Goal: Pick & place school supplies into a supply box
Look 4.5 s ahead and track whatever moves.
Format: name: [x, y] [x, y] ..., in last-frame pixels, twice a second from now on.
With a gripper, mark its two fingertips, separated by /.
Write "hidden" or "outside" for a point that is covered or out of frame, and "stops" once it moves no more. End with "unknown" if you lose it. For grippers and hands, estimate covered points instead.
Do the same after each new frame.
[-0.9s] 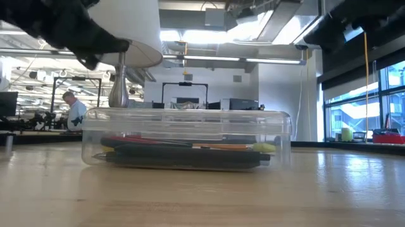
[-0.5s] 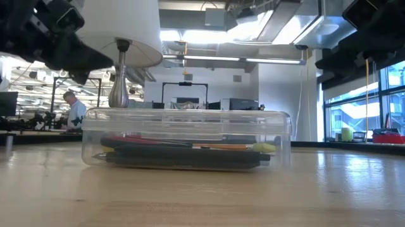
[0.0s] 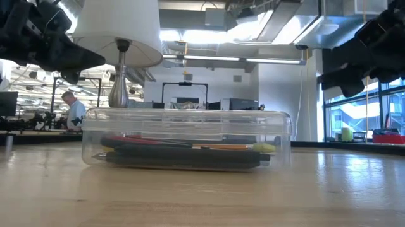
robot's left gripper: [105, 61]/[105, 61] [102, 53]/[101, 53] stops
robot's right gripper: [344, 60]/[322, 78] [349, 37]/[325, 56] [345, 39]/[323, 54] stops

